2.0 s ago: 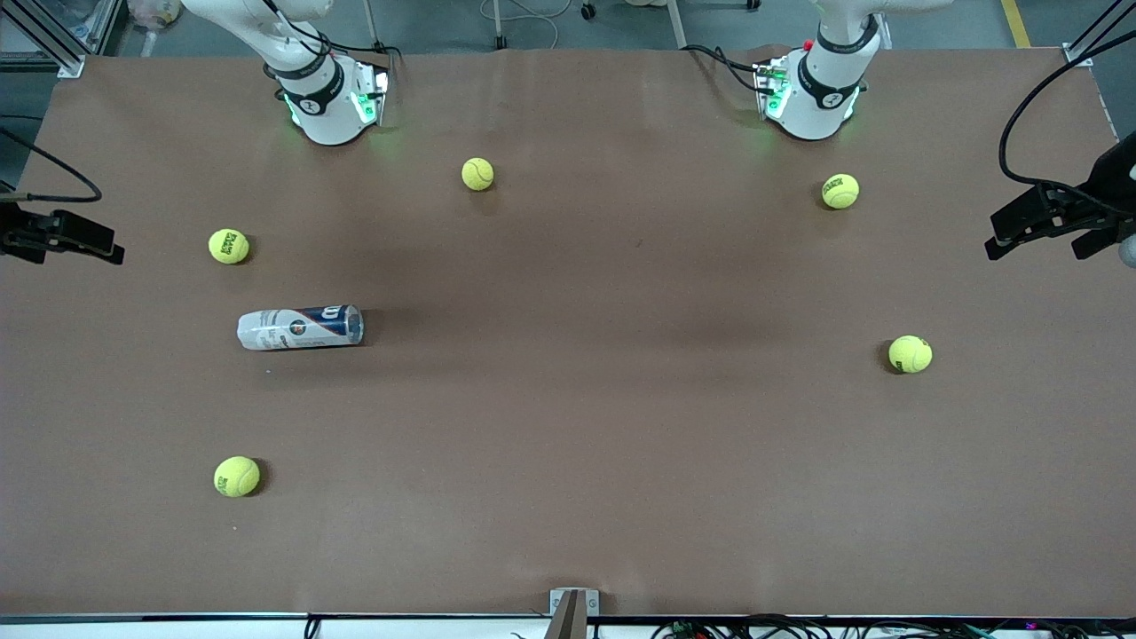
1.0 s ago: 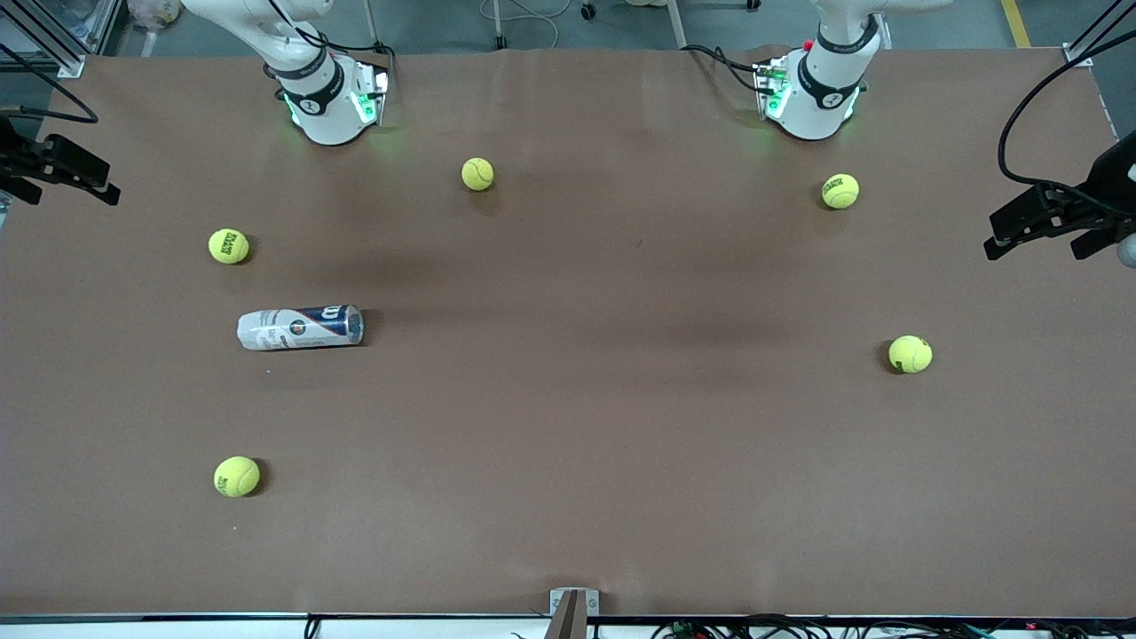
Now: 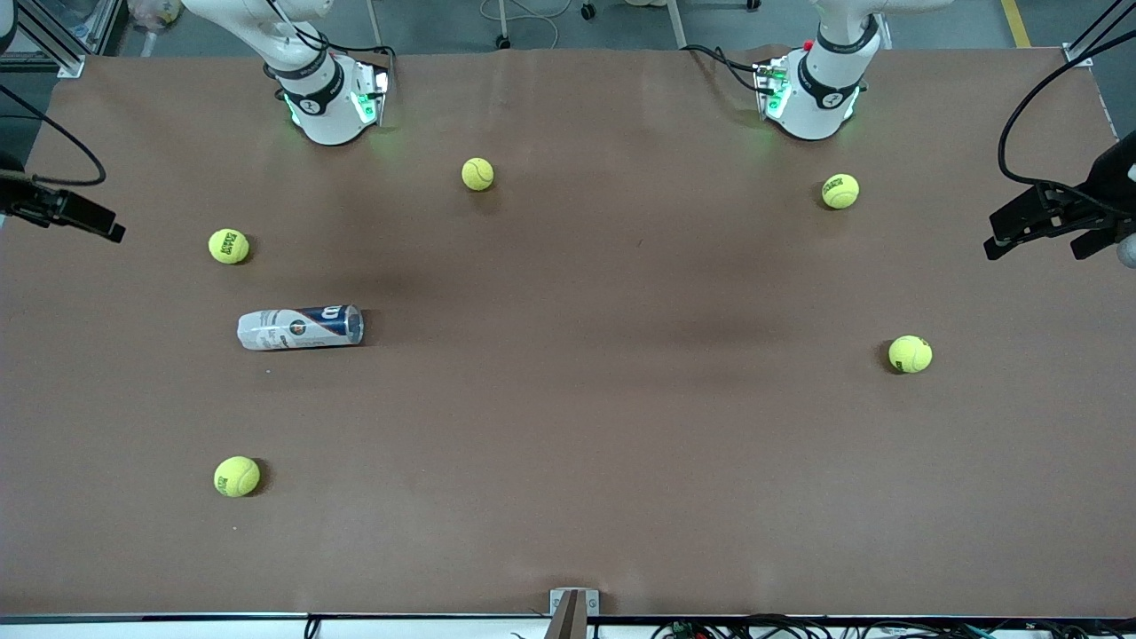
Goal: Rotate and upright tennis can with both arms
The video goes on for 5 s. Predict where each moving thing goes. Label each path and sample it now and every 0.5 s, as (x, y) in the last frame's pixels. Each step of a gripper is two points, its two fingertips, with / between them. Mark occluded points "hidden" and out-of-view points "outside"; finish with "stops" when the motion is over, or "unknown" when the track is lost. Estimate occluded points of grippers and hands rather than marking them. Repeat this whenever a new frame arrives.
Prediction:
white and blue tennis can: (300, 328) (300, 328) (300, 328) (300, 328) (300, 328) (304, 325) (309, 322) (353, 320) (447, 321) (542, 323) (603, 327)
robot's left gripper: (991, 253)/(1071, 252) (991, 253)/(1071, 252) (991, 253)/(1071, 252) (990, 253)/(1071, 253) (990, 253)/(1070, 253) (990, 253)/(1070, 253) (990, 253)/(1070, 253) (989, 253)/(1070, 253) (989, 253)/(1070, 253) (988, 253)/(1068, 253) (910, 258)/(977, 263)
robot's right gripper: (52, 221)/(118, 235) (111, 223)/(140, 277) (195, 252)/(203, 308) (235, 288)/(237, 337) (262, 308)/(263, 353) (276, 307)/(277, 351) (280, 312)/(281, 343) (305, 310)/(308, 343) (406, 309)/(406, 344) (518, 308)/(519, 341) (579, 311)/(579, 343)

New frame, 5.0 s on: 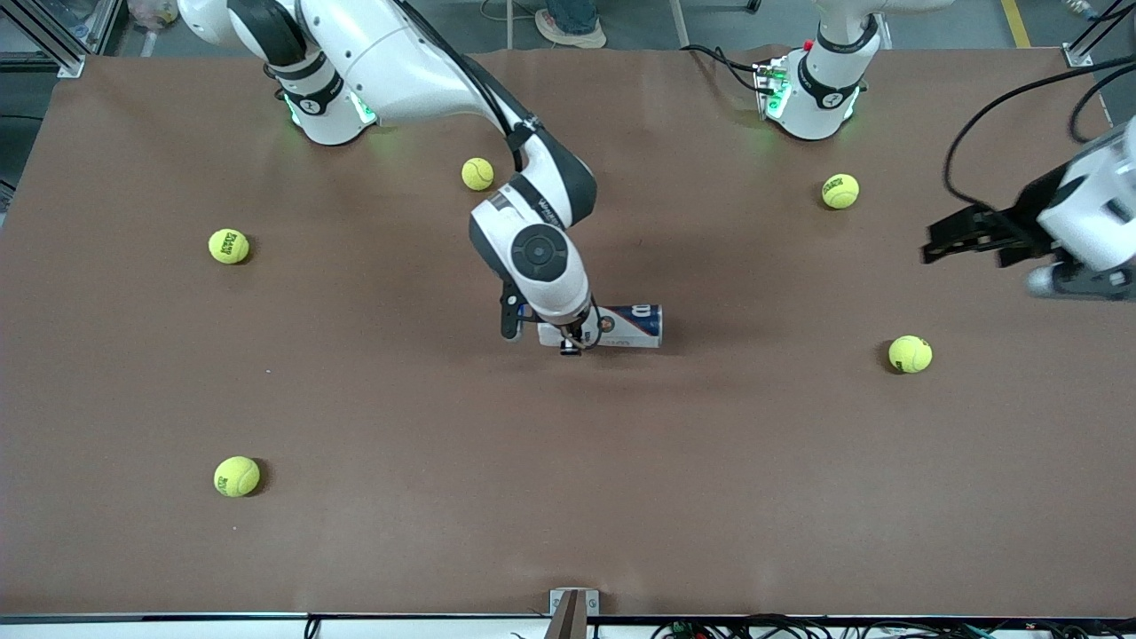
white and blue tennis can: (602, 327) (616, 332) (625, 332) (625, 333) (625, 334) (625, 336) (630, 344) (632, 355) stops
robot's left gripper: (923, 257)/(992, 261) (790, 295)/(832, 296) (728, 337)/(755, 328) (689, 337)/(712, 332) (657, 336)/(680, 332) (658, 337)/(668, 335) (663, 349)/(666, 349) (669, 354)/(673, 353) (645, 344)/(654, 342) (673, 363)/(693, 364) (685, 371)/(704, 378)
robot's right gripper: (577, 311)/(577, 343) (593, 318)/(593, 349) (600, 314)/(601, 353) (605, 313)/(606, 357) (605, 313)/(606, 357) (586, 312)/(591, 359) (499, 332)/(525, 379) (331, 362)/(379, 395) (153, 361)/(214, 371) (73, 341)/(141, 339) (67, 338)/(136, 335)

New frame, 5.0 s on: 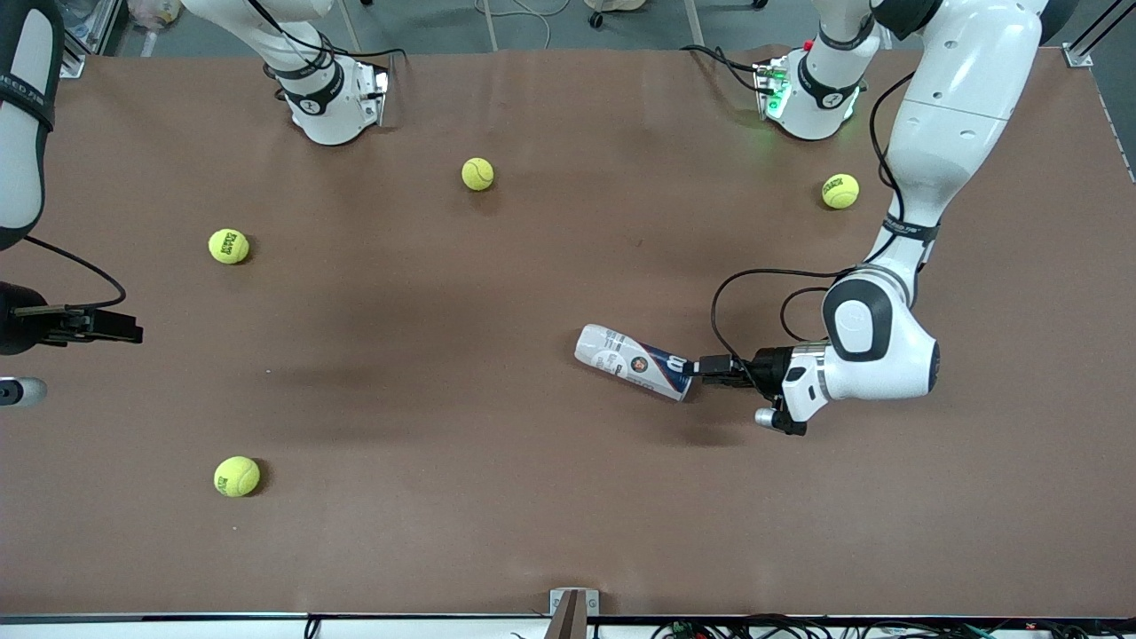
white and blue tennis can: (635, 362) (635, 362) (624, 359) (653, 368) (650, 347) (612, 316) (598, 289) stops
robot's left gripper: (683, 371)/(702, 378) (669, 367)/(685, 374) (666, 370)/(669, 371) (680, 377)/(682, 378) (663, 353)/(667, 353) (603, 313)/(607, 311) (572, 285)/(576, 284) (561, 292)/(581, 286) (547, 298)/(602, 280) (696, 342)/(759, 320) (864, 336)/(934, 319)
robot's right gripper: (67, 338)/(136, 335) (38, 309)/(113, 306) (38, 281)/(112, 277) (41, 236)/(115, 232) (34, 220)/(109, 216) stops

